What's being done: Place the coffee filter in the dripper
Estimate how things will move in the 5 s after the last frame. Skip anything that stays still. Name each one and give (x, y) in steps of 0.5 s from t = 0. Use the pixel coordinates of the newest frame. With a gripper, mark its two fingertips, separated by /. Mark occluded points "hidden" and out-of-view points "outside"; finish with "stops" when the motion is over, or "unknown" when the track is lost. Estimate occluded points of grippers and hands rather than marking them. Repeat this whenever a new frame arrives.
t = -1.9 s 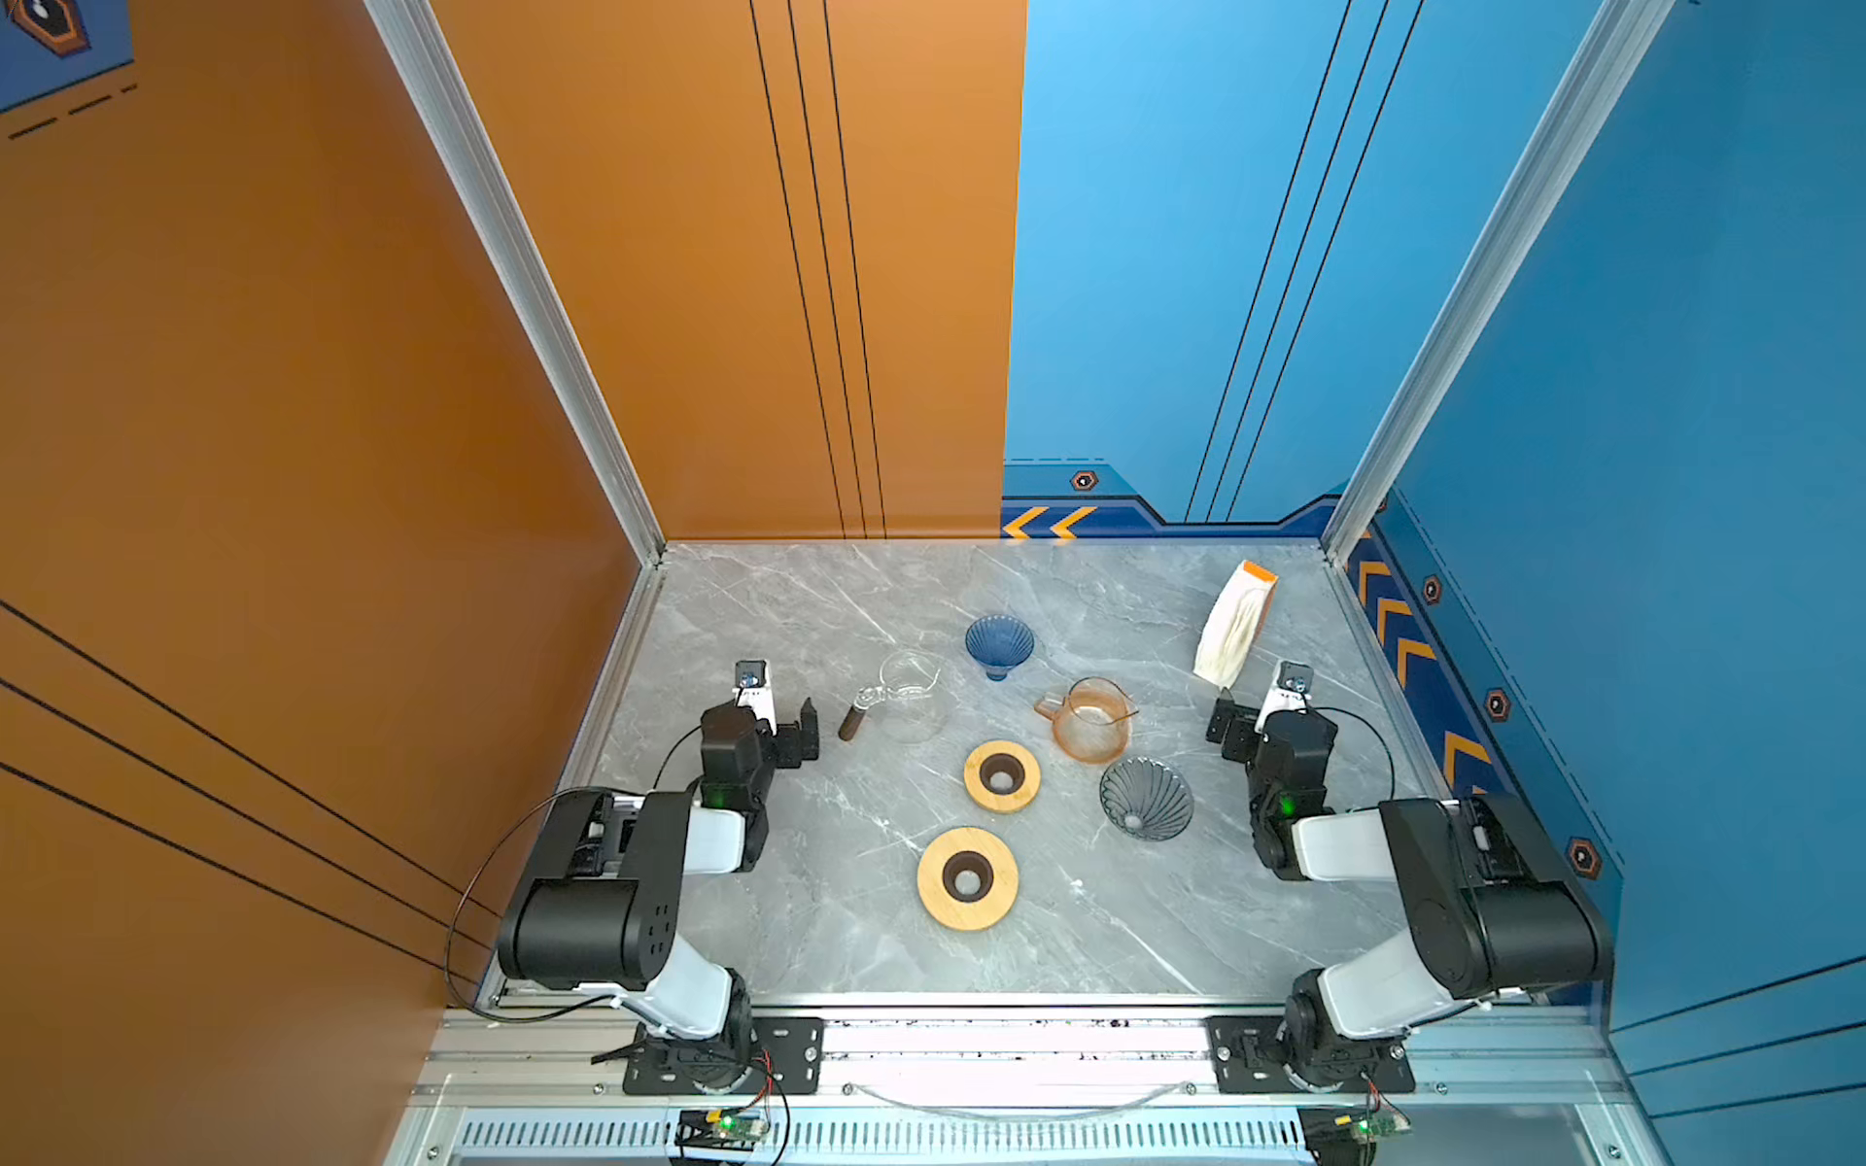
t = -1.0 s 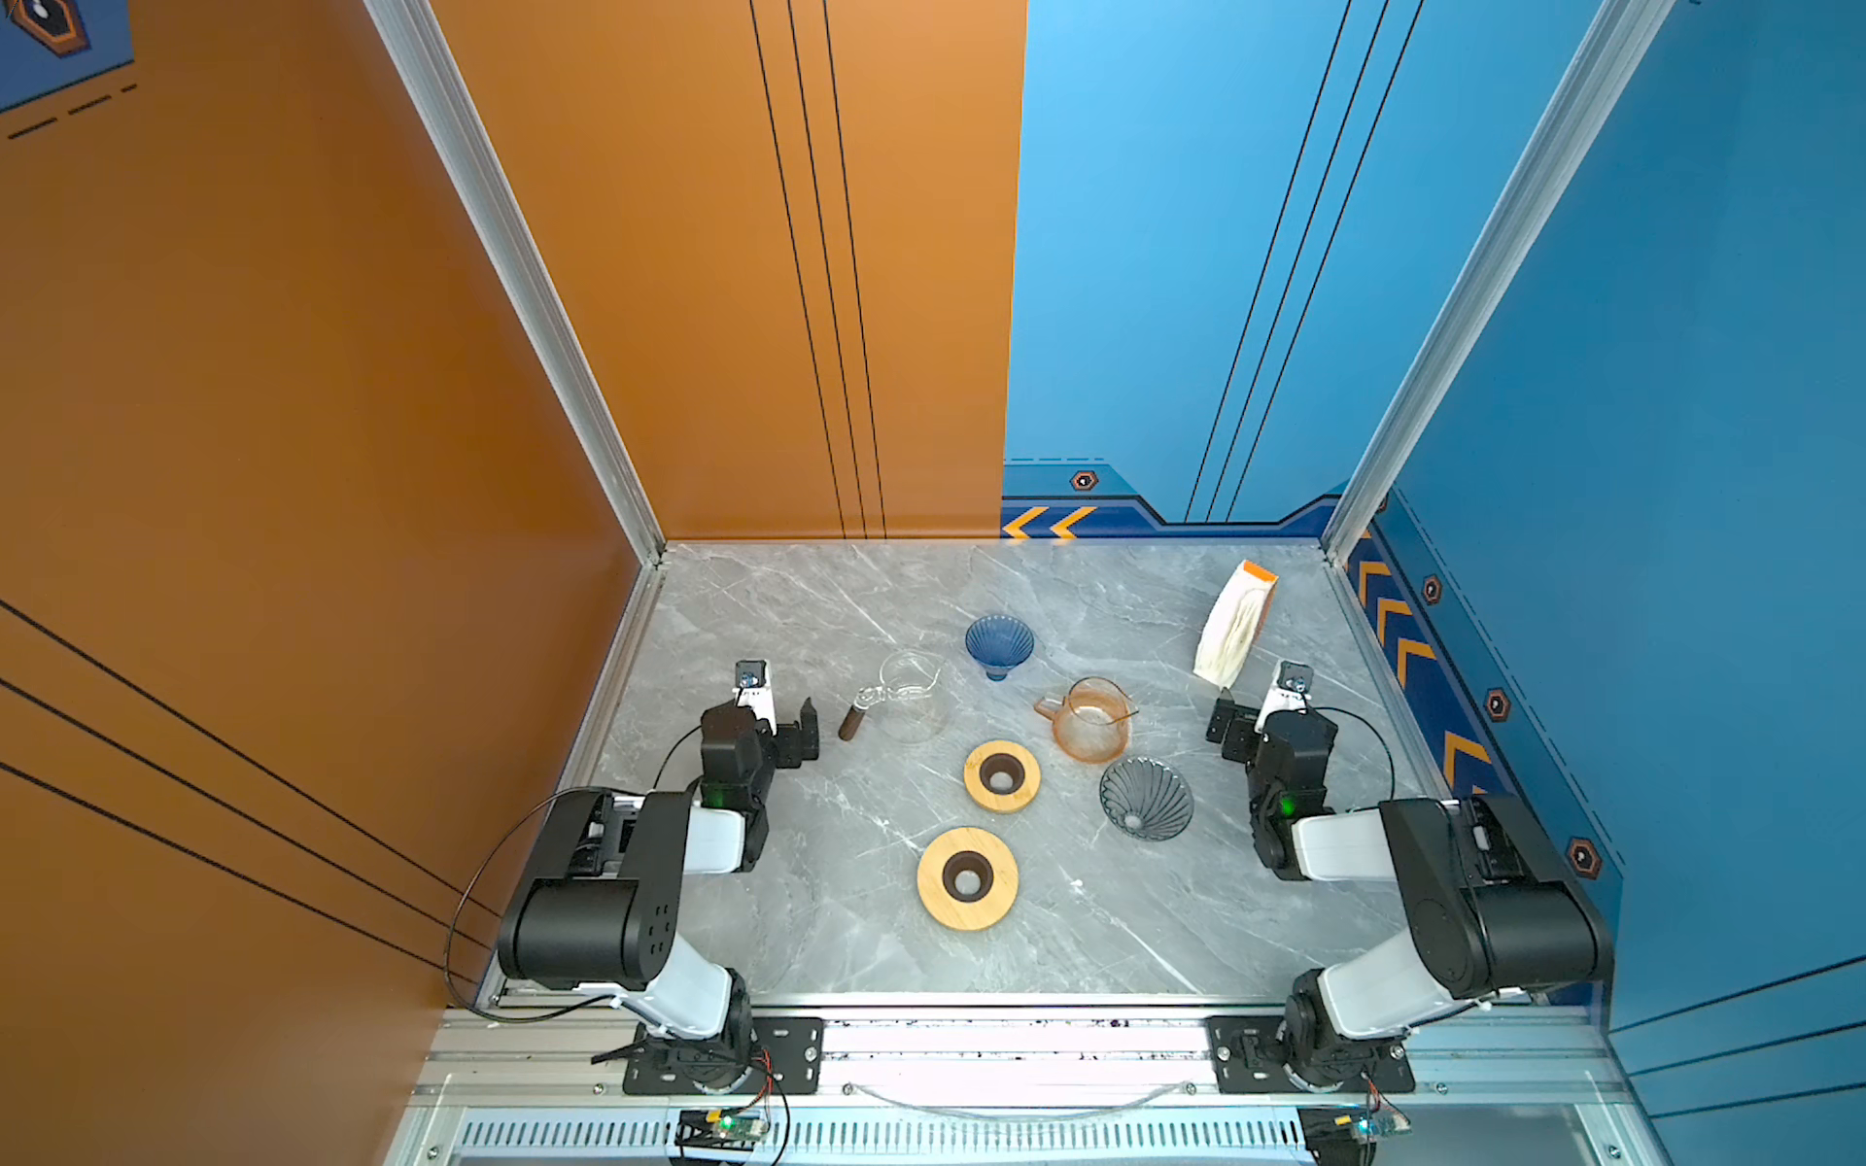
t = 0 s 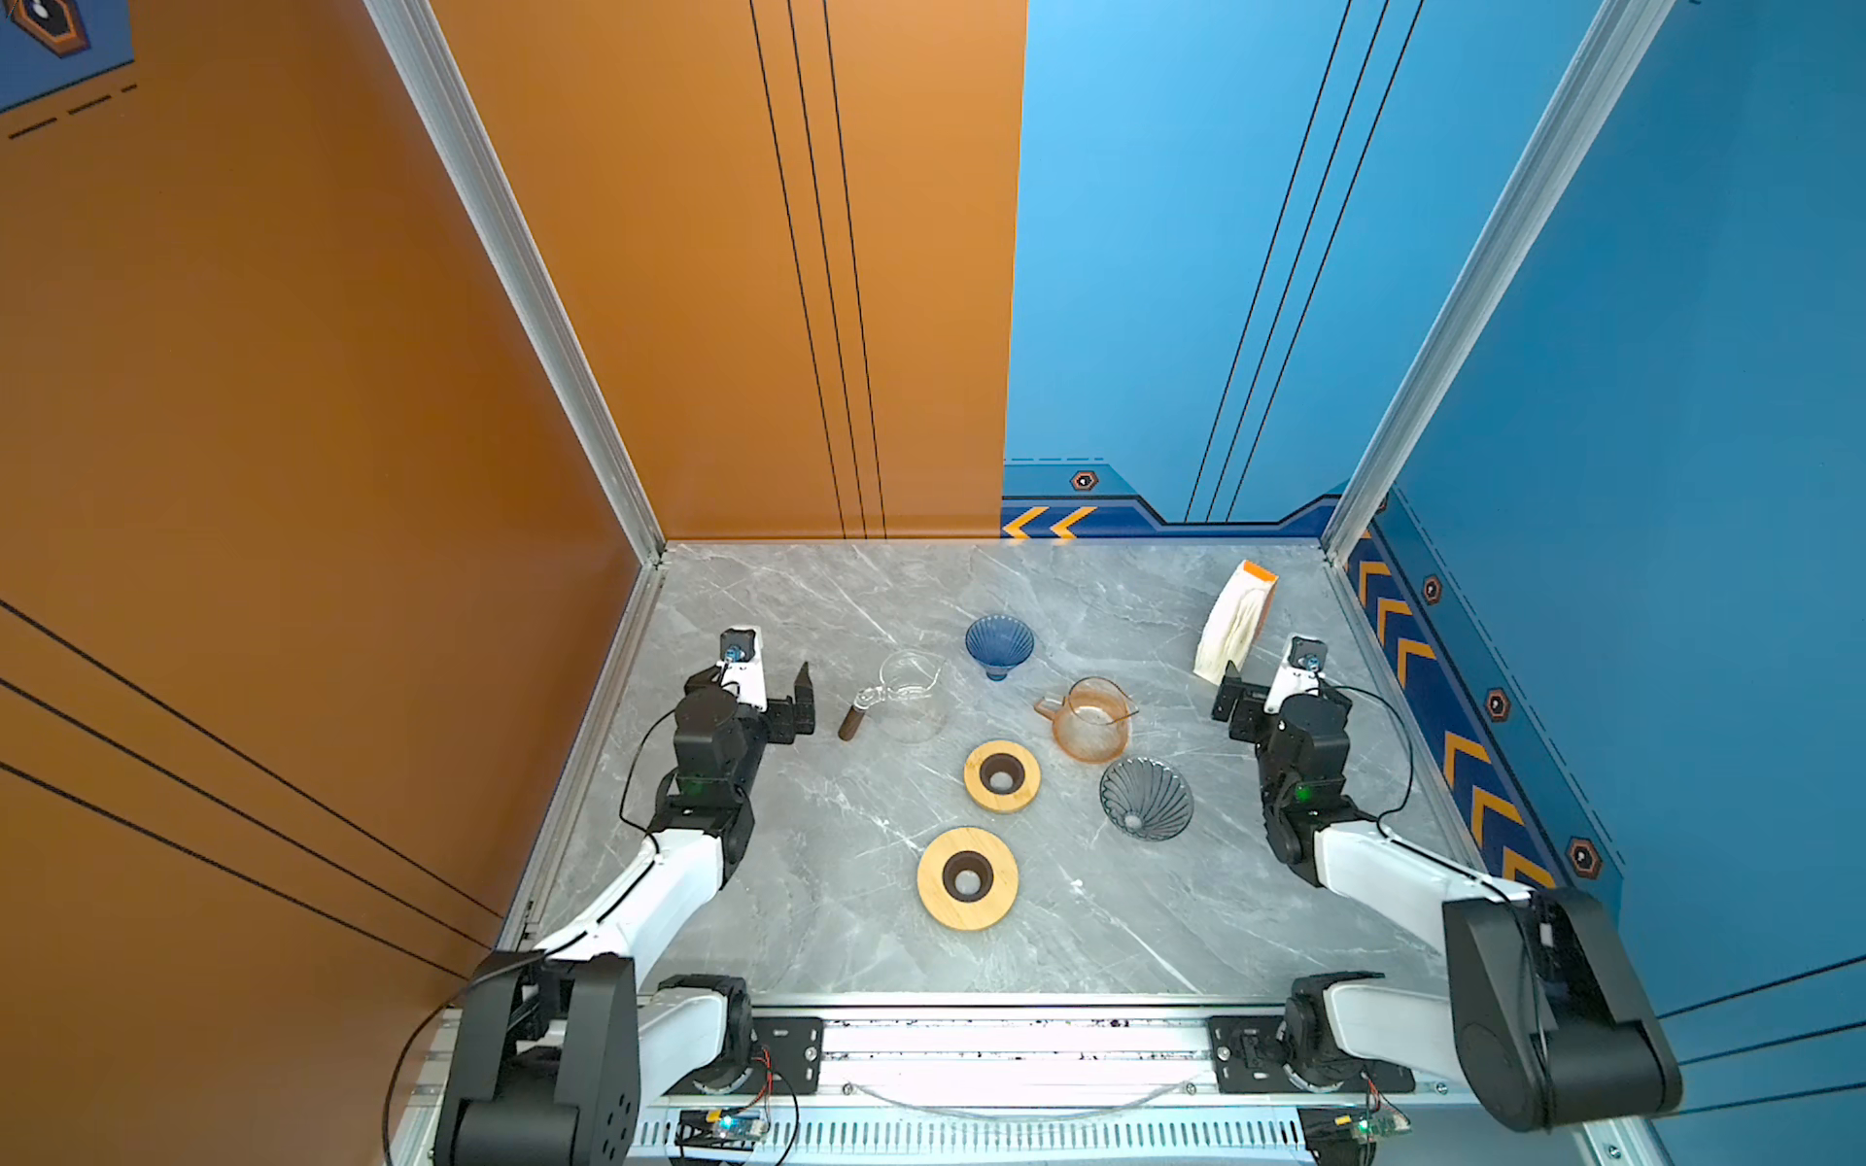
large wooden ring holder: (968, 877) (968, 877) (968, 877) (968, 877) (968, 877) (968, 877) (971, 877) (974, 877) (983, 868) (986, 830) (955, 729)
robot's left gripper: (731, 663)/(806, 668) (760, 645)/(837, 658) (794, 714)/(868, 721) (835, 805)/(906, 802) (872, 879)/(928, 863) (903, 886)/(942, 867) (936, 888)/(965, 873) (946, 889)/(963, 880) (968, 867)/(979, 862) (970, 827)/(978, 824) (942, 730)/(950, 727)
robot's right gripper: (1234, 667)/(1311, 681) (1234, 654)/(1316, 661) (1204, 694)/(1281, 687) (1164, 754)/(1231, 735) (1134, 779)/(1194, 752) (1122, 784)/(1179, 754) (1121, 778)/(1178, 749) (1119, 773)/(1177, 744) (1117, 772)/(1175, 744) (1109, 772)/(1166, 740) (1093, 737)/(1155, 708)

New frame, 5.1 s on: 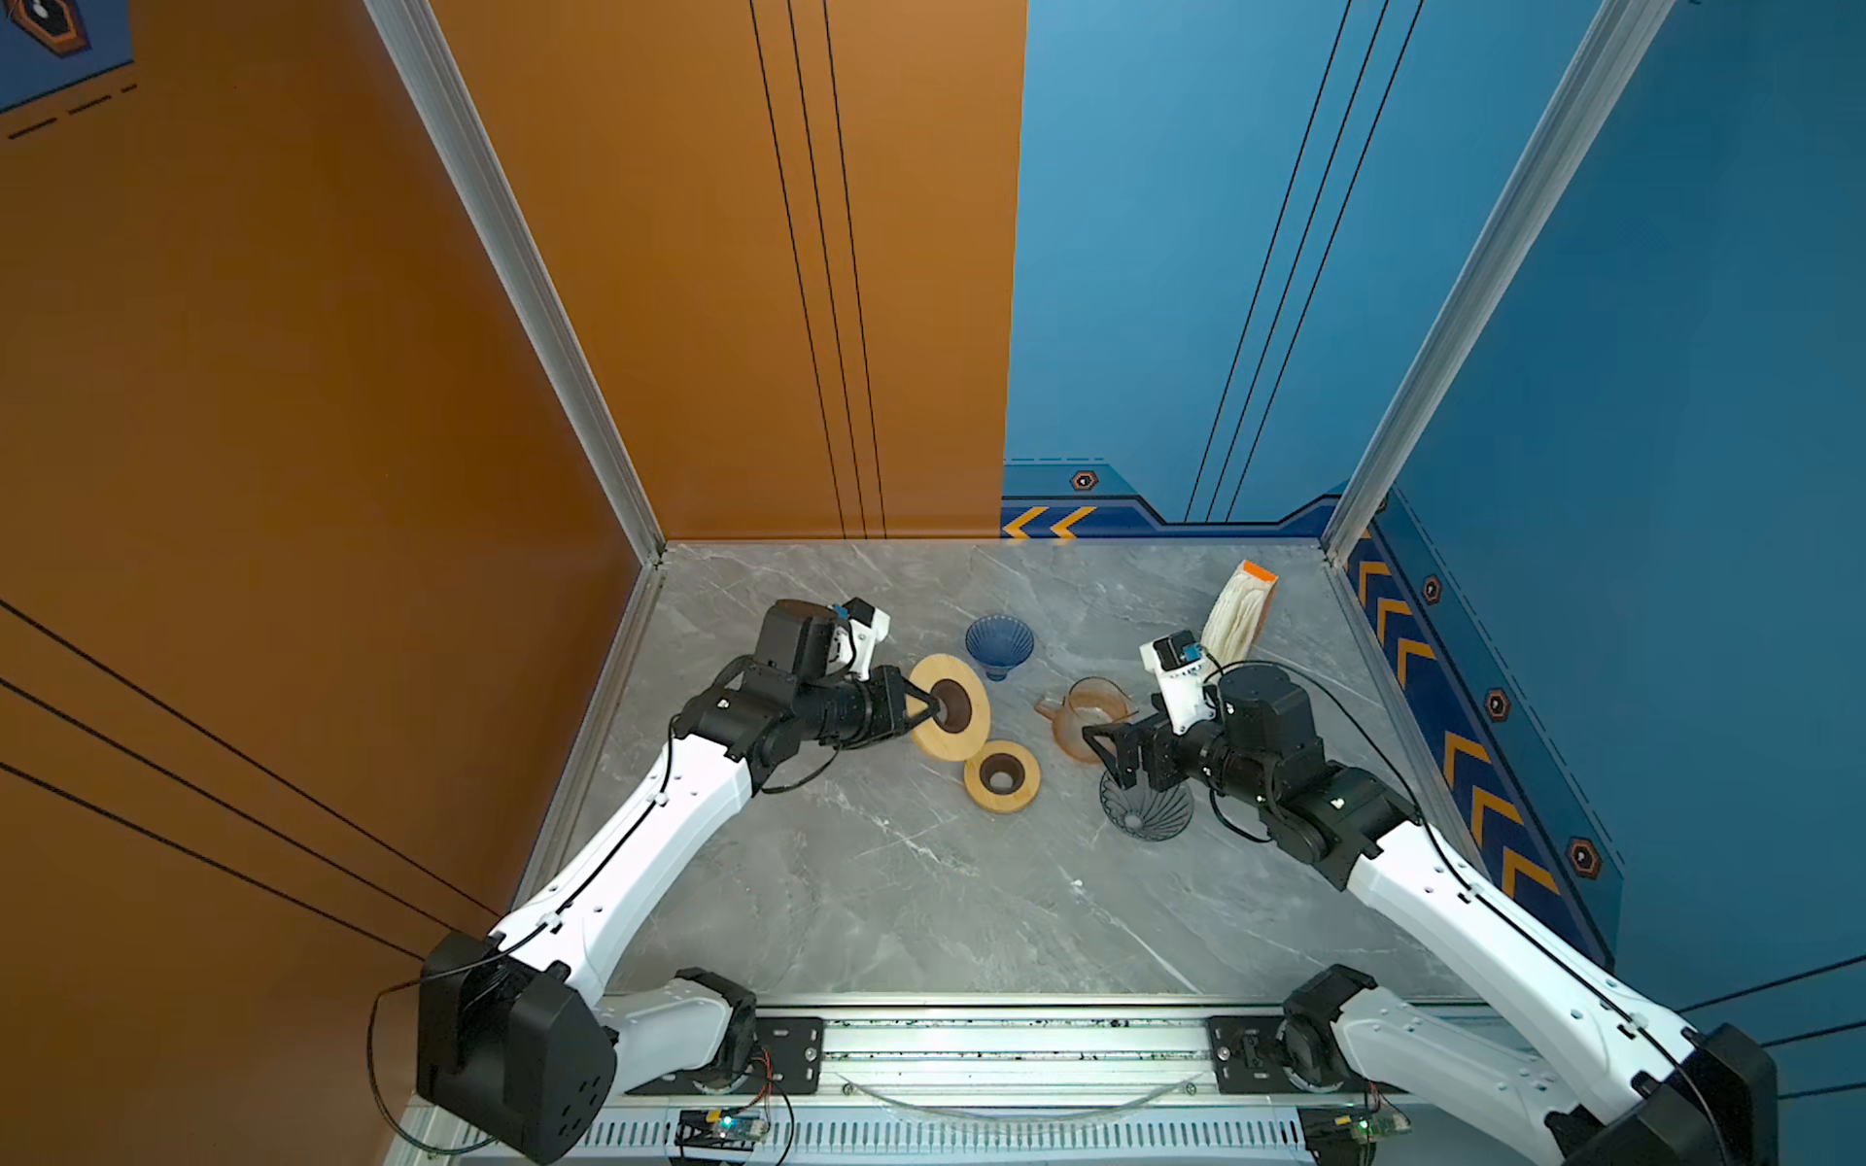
large wooden ring holder: (948, 708) (915, 662) (911, 647) (910, 656) stops
robot's left gripper: (929, 709)/(937, 706) (898, 666)/(905, 661) (897, 648)/(903, 643) (892, 659)/(897, 654) (891, 664)/(898, 656) (877, 663)/(886, 652) (864, 666)/(873, 655) (850, 665)/(860, 652) (839, 638)/(860, 619) (856, 652)/(901, 638) (859, 688)/(915, 684)
robot's right gripper: (1089, 731)/(1150, 702) (1076, 701)/(1139, 679) (1064, 694)/(1127, 672) (1059, 696)/(1122, 673) (1058, 697)/(1121, 674) (1058, 697)/(1121, 674) (1055, 695)/(1117, 672) (1054, 693)/(1117, 669) (1060, 668)/(1126, 644) (1078, 684)/(1148, 661) (1087, 693)/(1154, 675)

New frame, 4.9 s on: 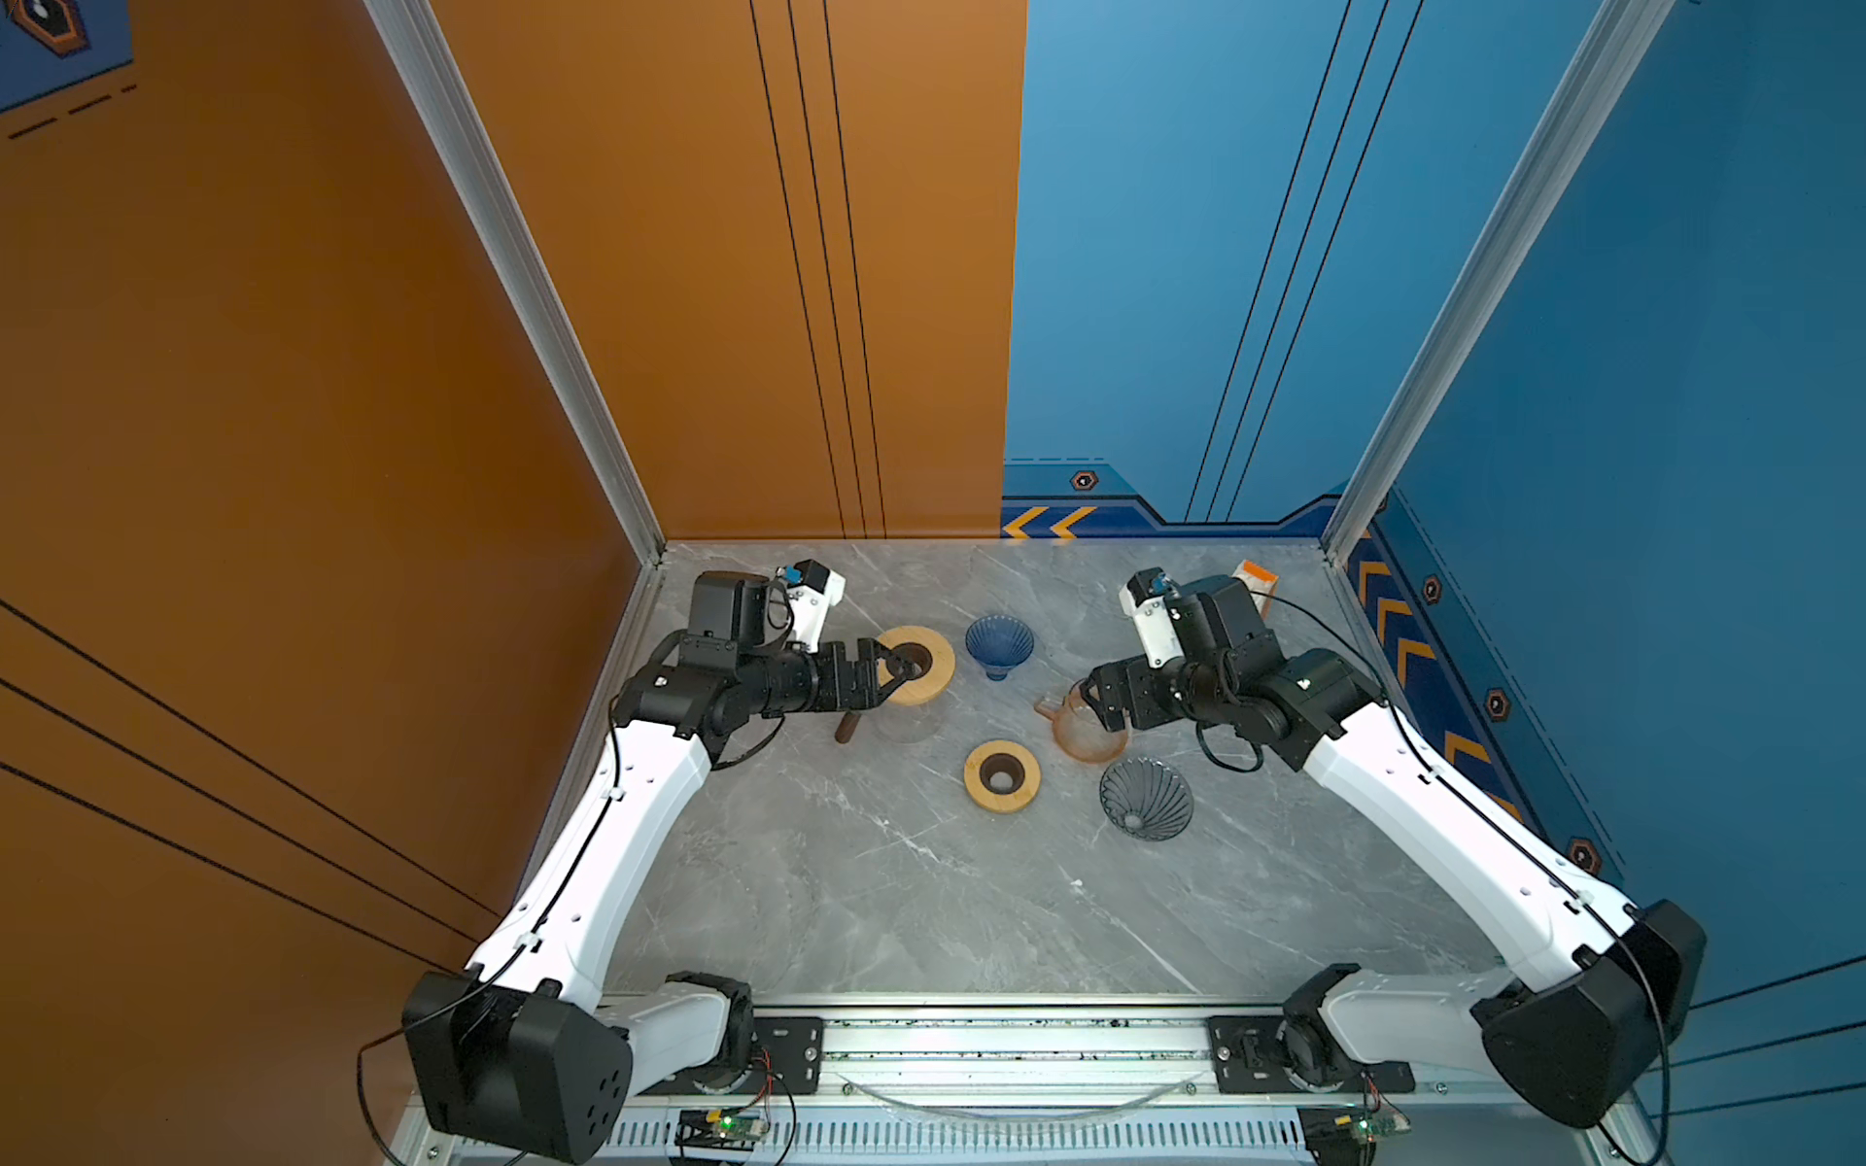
gray ribbed glass dripper: (1146, 799) (1146, 799) (1146, 799) (1146, 799) (1145, 798) (1139, 797) (1135, 796) (1131, 799) (1128, 786) (1107, 728) (1032, 659)
robot's left gripper: (857, 675)/(912, 670) (864, 726)/(923, 728) (863, 743)/(923, 746) (864, 746)/(924, 748) (867, 746)/(927, 748) (872, 734)/(931, 737) (885, 733)/(944, 736) (886, 733)/(945, 736) (887, 730)/(945, 733) (887, 698)/(946, 702) (843, 672)/(906, 666)
robot's right gripper: (1087, 690)/(1155, 671) (1130, 716)/(1187, 709) (1171, 786)/(1222, 788) (1162, 804)/(1202, 810) (1157, 804)/(1184, 808) (1159, 806)/(1177, 809) (1163, 807)/(1175, 810) (1163, 803)/(1168, 804) (1164, 800)/(1165, 800) (1155, 731)/(1156, 731) (1068, 658)/(1069, 658)

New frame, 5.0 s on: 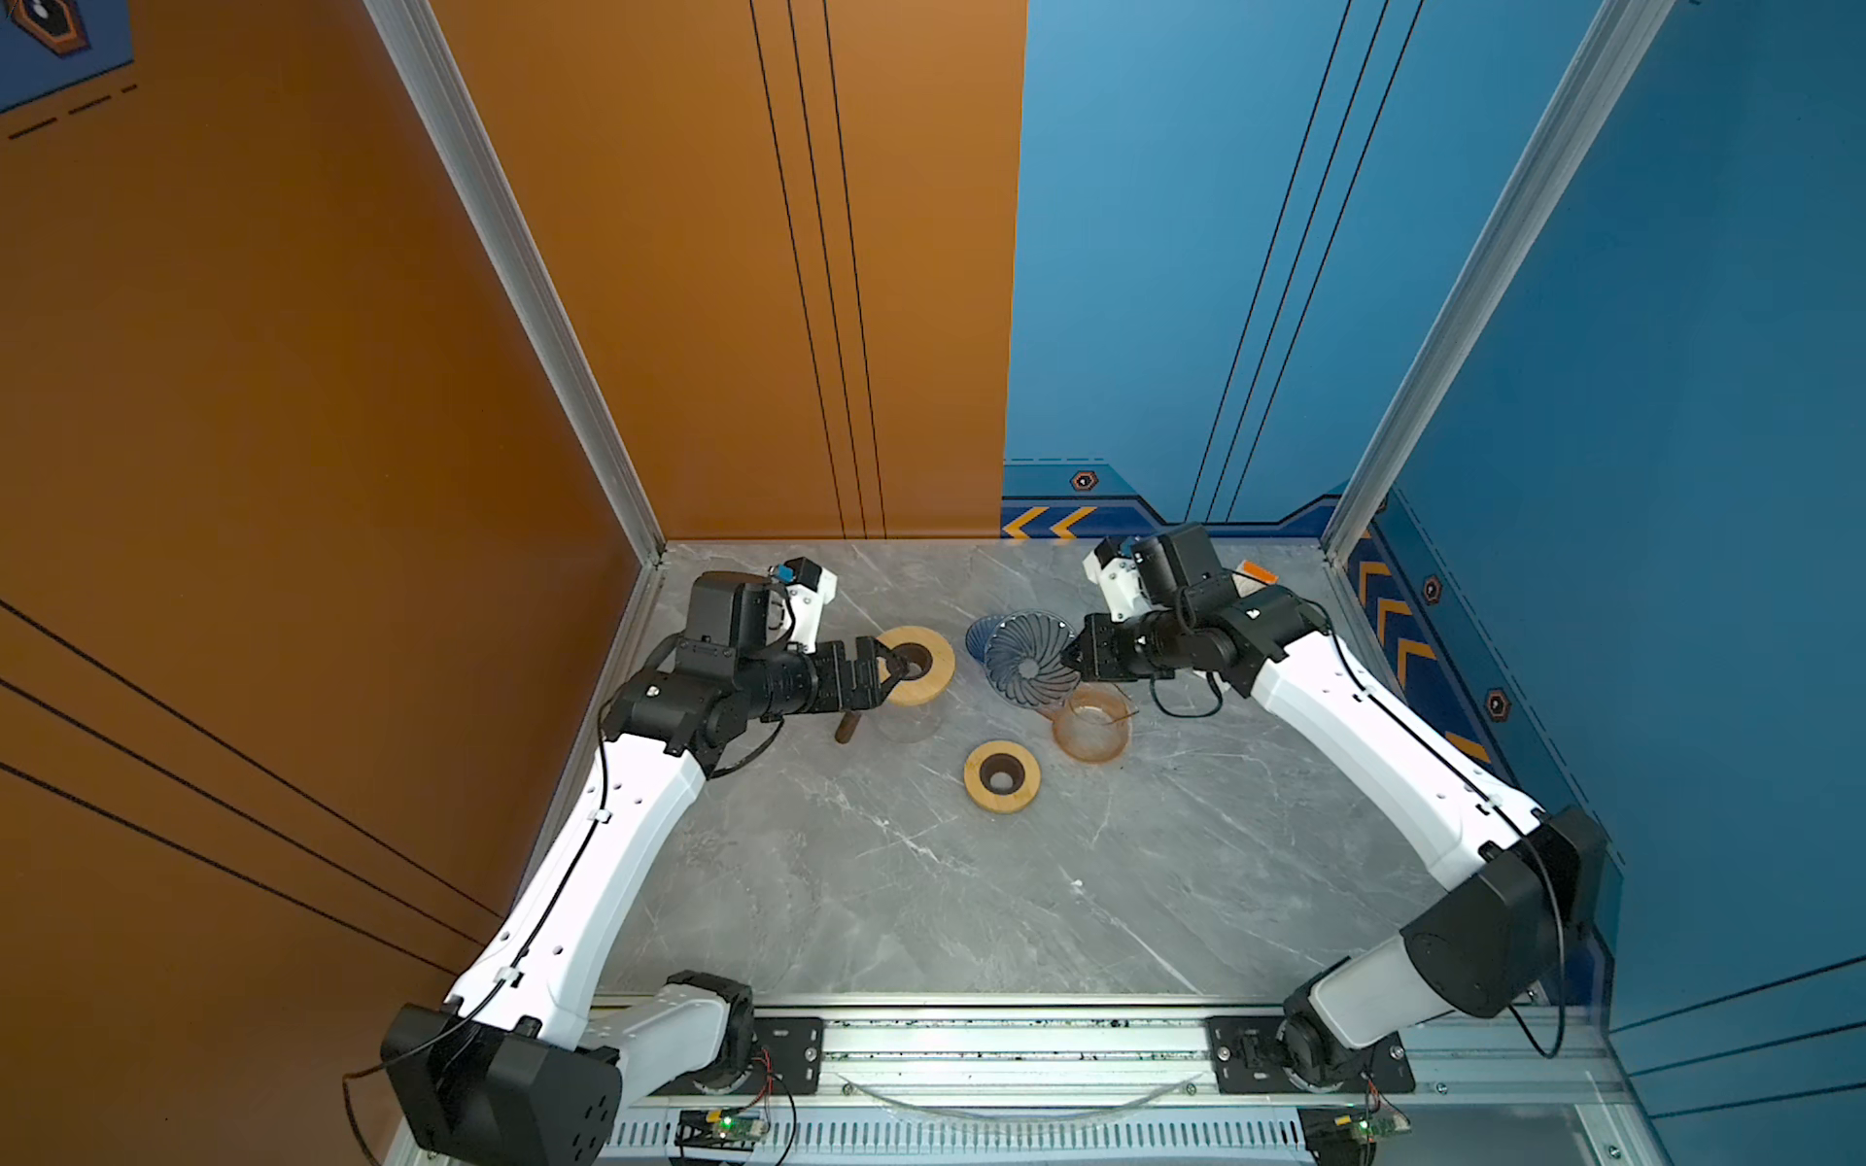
gray ribbed glass dripper: (1032, 659) (927, 638) (904, 638) (899, 643) (900, 649) (908, 662) (912, 658) (919, 652) stops
robot's left gripper: (843, 672)/(906, 666) (814, 683)/(876, 669) (804, 690)/(866, 674) (801, 696)/(863, 679) (801, 697)/(863, 679) (802, 698)/(863, 681) (806, 699)/(866, 681) (824, 670)/(885, 654) (849, 653)/(903, 641) (860, 647)/(905, 635) (864, 638)/(899, 629)
robot's right gripper: (1068, 658)/(1069, 658) (966, 632)/(967, 632) (938, 635)/(939, 635) (933, 641)/(934, 641) (935, 650)/(936, 650) (941, 667)/(942, 667) (948, 664)/(949, 664) (952, 649)/(962, 651) (944, 635)/(961, 638) stops

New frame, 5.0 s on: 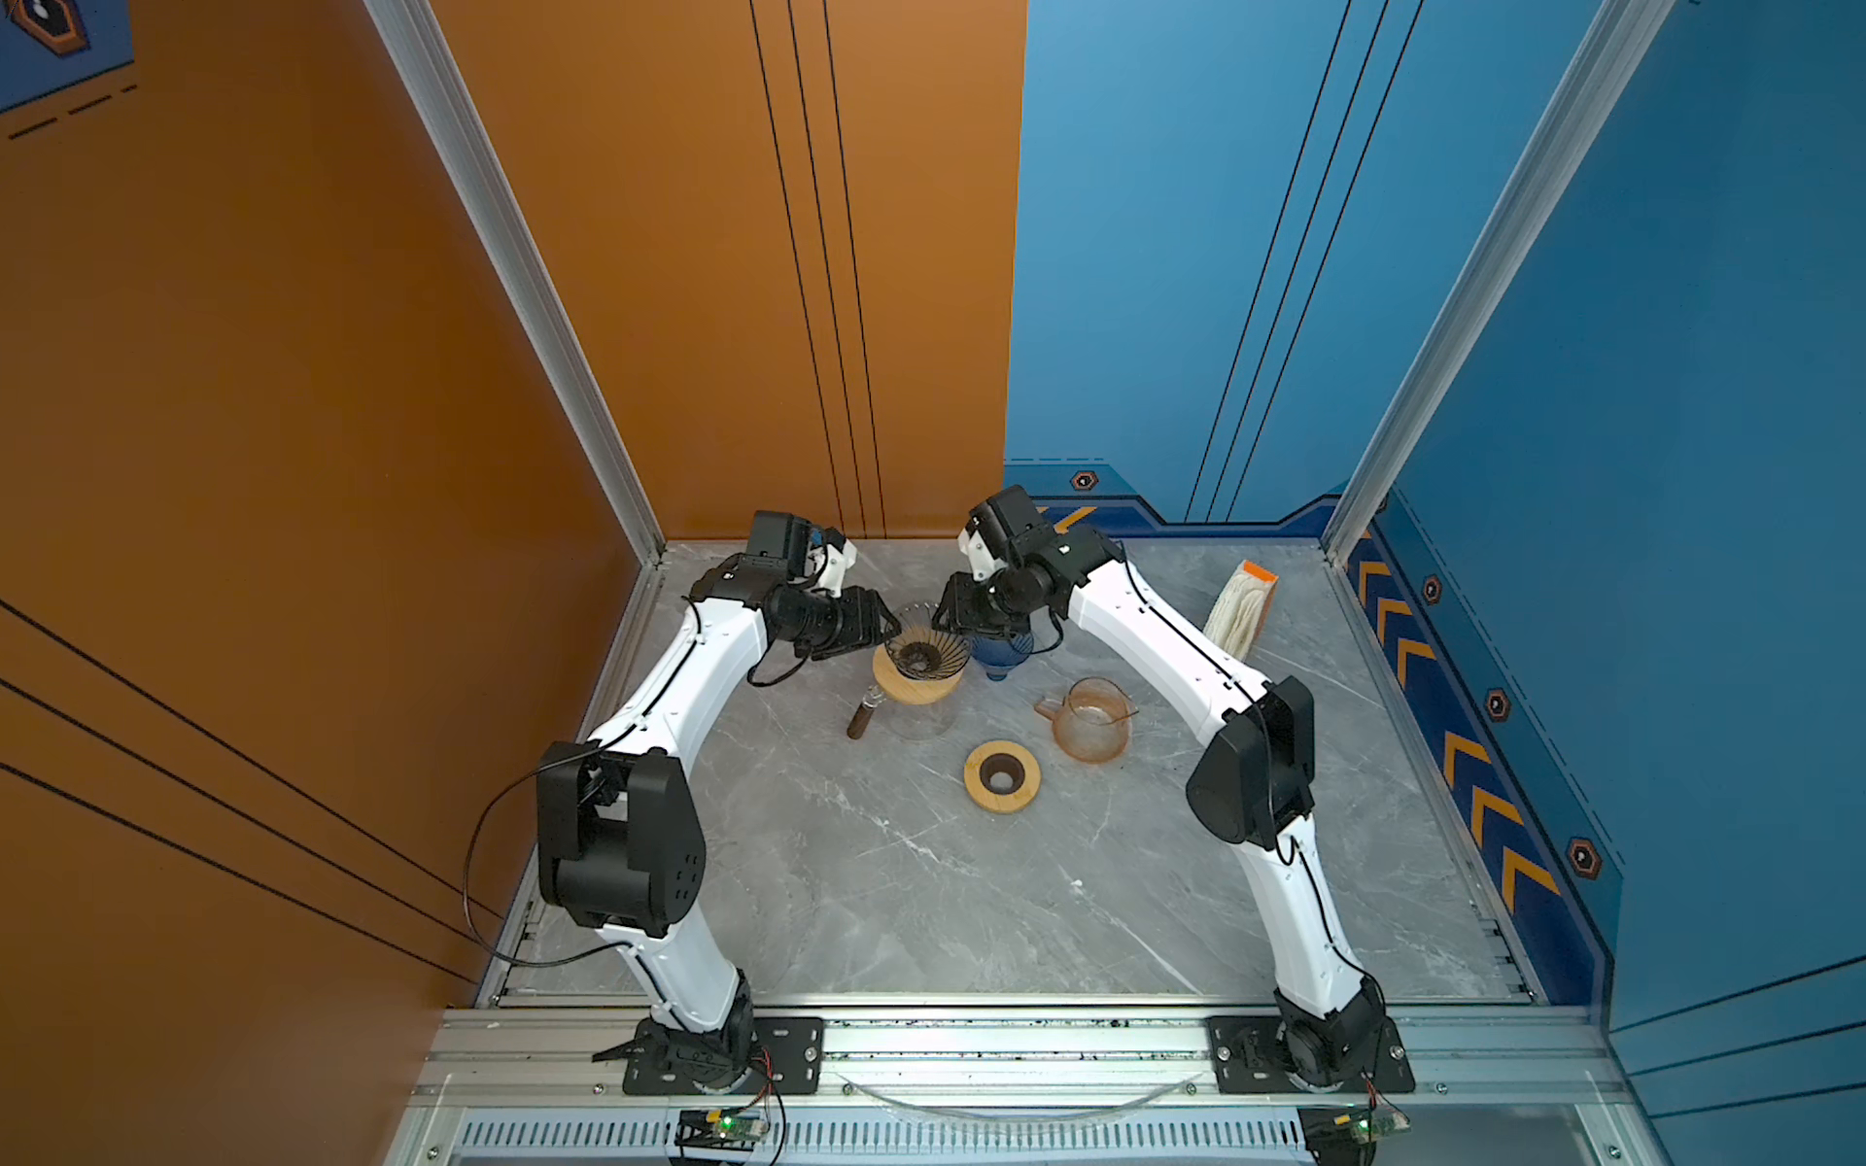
robot's left gripper: (864, 638)/(899, 629) (866, 636)/(892, 629) (870, 639)/(889, 634) (871, 640)/(890, 634) (869, 637)/(884, 632) (875, 638)/(879, 636) (871, 654)/(875, 652) (866, 671)/(870, 669) stops
robot's right gripper: (937, 623)/(963, 626) (949, 621)/(977, 621) (956, 625)/(971, 625) (949, 624)/(963, 625) (947, 629)/(953, 630) (946, 630)/(947, 630) (941, 645)/(942, 645) (937, 662)/(938, 662) (938, 658)/(951, 659) stops

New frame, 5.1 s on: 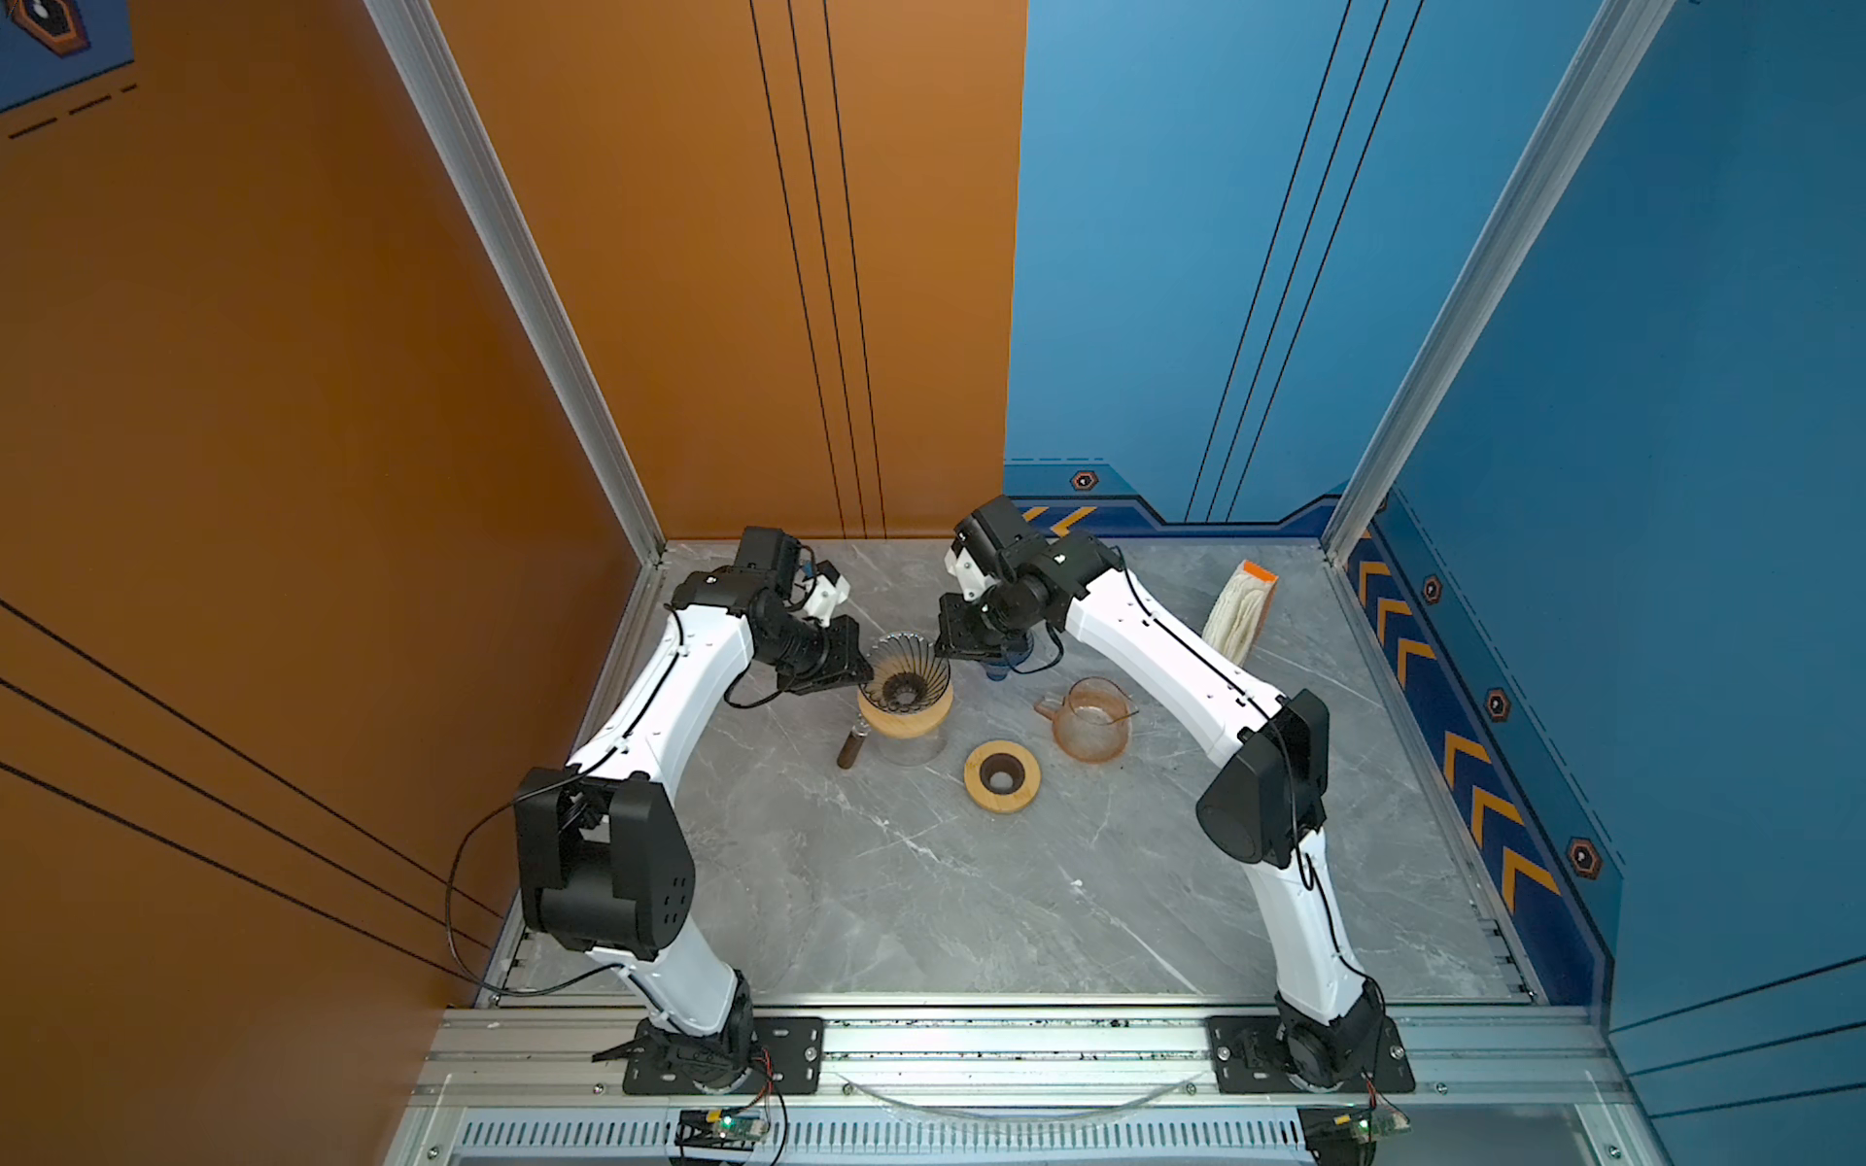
robot's left gripper: (867, 677)/(872, 675) (867, 673)/(873, 672) (864, 670)/(868, 669) (865, 668)/(869, 666) (864, 667)/(868, 666) (864, 664)/(868, 663) (862, 672)/(872, 668) (854, 661)/(881, 653) (836, 609)/(884, 597) (850, 625)/(911, 627) (885, 658)/(947, 669)
robot's right gripper: (940, 651)/(948, 651) (943, 651)/(945, 651) (942, 653)/(943, 653) (943, 652)/(944, 652) (940, 649)/(940, 650) (940, 652)/(940, 653) (933, 646)/(937, 647) (924, 641)/(940, 642) (946, 602)/(964, 601) (1049, 580)/(1073, 579) (1212, 641)/(1232, 646)

